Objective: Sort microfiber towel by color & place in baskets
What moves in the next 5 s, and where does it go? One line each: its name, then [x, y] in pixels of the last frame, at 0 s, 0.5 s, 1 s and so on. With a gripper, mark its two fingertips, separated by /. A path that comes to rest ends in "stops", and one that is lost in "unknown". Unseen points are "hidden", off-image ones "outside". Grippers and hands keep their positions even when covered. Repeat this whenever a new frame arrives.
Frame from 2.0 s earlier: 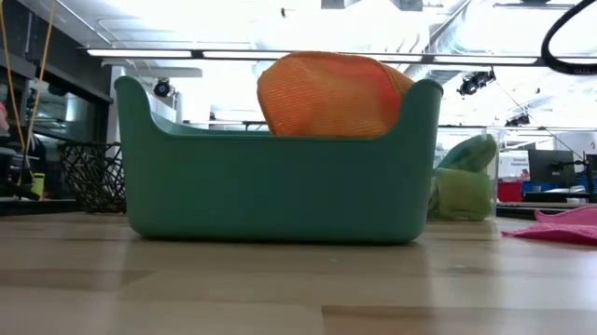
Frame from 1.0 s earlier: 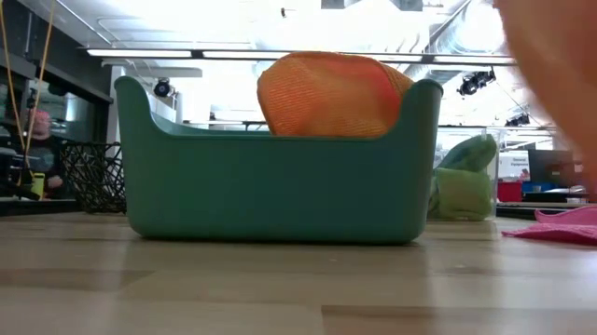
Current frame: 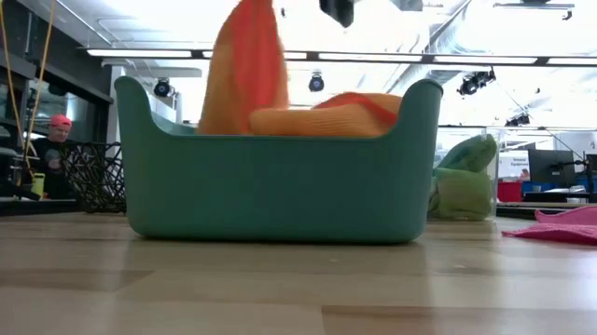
orange towel: [244, 98] [244, 117] [244, 136] [244, 144] stops
orange towel: hidden hidden hidden hidden hidden hidden hidden hidden hidden [387, 14] [294, 44]
robot's right gripper: outside [271, 100]/[277, 110] [322, 47]/[329, 85] [390, 11]/[390, 44] [388, 11]/[391, 43] [387, 11]/[391, 43] [388, 11]/[392, 43] [392, 13]/[396, 45] [400, 17]/[401, 48] [383, 5]/[387, 37] outside/[405, 13]

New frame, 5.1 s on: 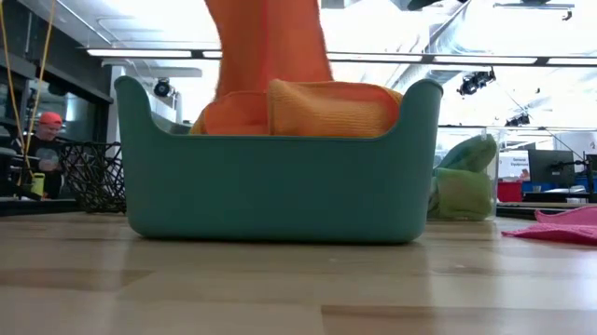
orange towel: [332, 138] [332, 145] [332, 151] [331, 158] [330, 161] [330, 161] [330, 161] hidden hidden hidden hidden
orange towel: [244, 144] [244, 161] [244, 171] [244, 171] hidden hidden hidden hidden hidden hidden hidden
orange towel: [271, 51] [289, 51] [300, 57] [298, 84] [294, 114] [294, 114] [294, 114] [286, 147] [283, 158] [284, 152] [284, 152]
robot's left gripper: outside outside outside [303, 27]/[303, 27] [298, 134]/[298, 133] [276, 87]/[274, 74] outside [331, 163]/[331, 163] [325, 143]/[325, 143] [281, 3]/outside outside
robot's right gripper: outside/[408, 11] outside/[410, 11] outside/[410, 11] outside/[409, 10] outside/[412, 9] outside/[405, 19] outside/[416, 35] outside/[417, 35] outside/[434, 26] [554, 79]/[564, 100] outside

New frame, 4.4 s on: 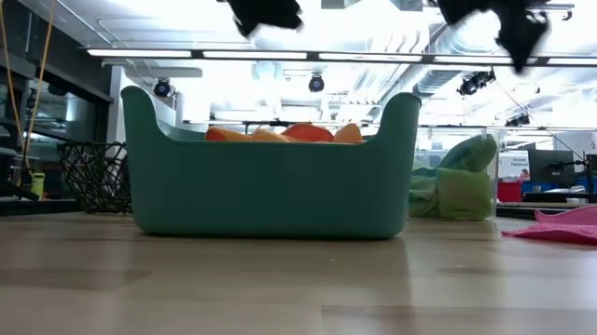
pink towel: [564, 226] [566, 223] [568, 220] [510, 198] [363, 145] [216, 92] [173, 125] [173, 141] [160, 125] [173, 138] [171, 149]
robot's left gripper: [301, 26]/[300, 16] outside outside outside outside outside outside outside outside outside outside
robot's right gripper: [507, 46]/[518, 73] outside outside [565, 100]/[565, 101] outside [222, 45]/[222, 45] [174, 75]/[175, 75] [186, 97]/[205, 112] [153, 59]/[177, 87] [157, 60]/[177, 95] [173, 61]/[192, 96]

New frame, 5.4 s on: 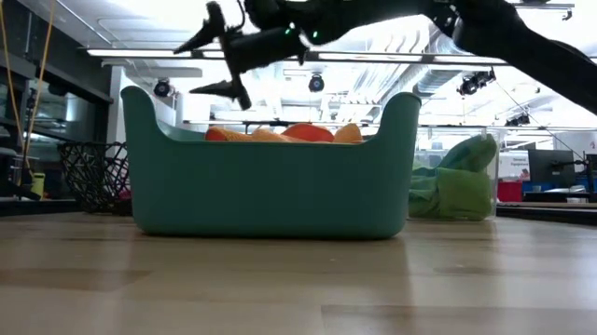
pink towel: hidden hidden hidden hidden hidden hidden hidden hidden hidden [58, 3] [161, 19]
robot's left gripper: outside outside [29, 20]/outside outside outside outside outside outside outside outside outside
robot's right gripper: [175, 52]/[190, 89] [296, 38]/[312, 54] outside/[391, 7] [376, 10]/[391, 21] [381, 24]/[394, 32] [390, 11]/[403, 21] stops

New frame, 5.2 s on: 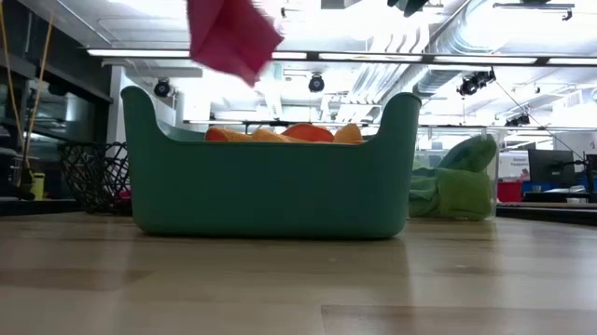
pink towel: [230, 30] [196, 88] [163, 141] [150, 162] [149, 169] [143, 181] stops
robot's left gripper: outside [193, 44]/[193, 44] [181, 85]/[181, 85] [172, 118]/[172, 118] [178, 118]/[178, 117] [177, 113]/[188, 107] [192, 75]/[204, 59] [217, 20]/outside outside outside outside
robot's right gripper: [389, 9]/[404, 20] [387, 8]/[403, 20] [387, 8]/[404, 20] [390, 10]/[408, 20] [390, 9]/[406, 20] [390, 8]/[405, 20] [390, 6]/[405, 20] outside outside [504, 1]/[505, 32] [471, 27]/[473, 80]

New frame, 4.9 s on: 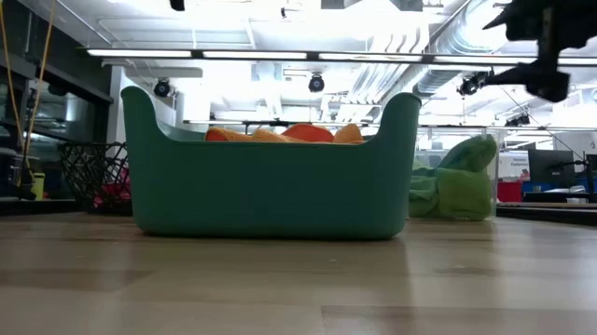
robot's left gripper: outside outside outside [221, 10]/outside [203, 6]/[202, 1] [184, 34]/[184, 34] [181, 31]/[181, 31] [175, 37]/[175, 37] [152, 79]/[152, 79] [136, 105]/[136, 105] [154, 96]/[154, 96]
robot's right gripper: [483, 35]/[487, 84] [455, 11]/[452, 66] [454, 11]/[450, 66] [455, 11]/[450, 66] [458, 8]/[451, 64] [458, 8]/[452, 64] [458, 12]/[453, 68] [464, 13]/[458, 70] [478, 25]/[473, 83] [497, 47]/[485, 101] [497, 48]/[484, 101]

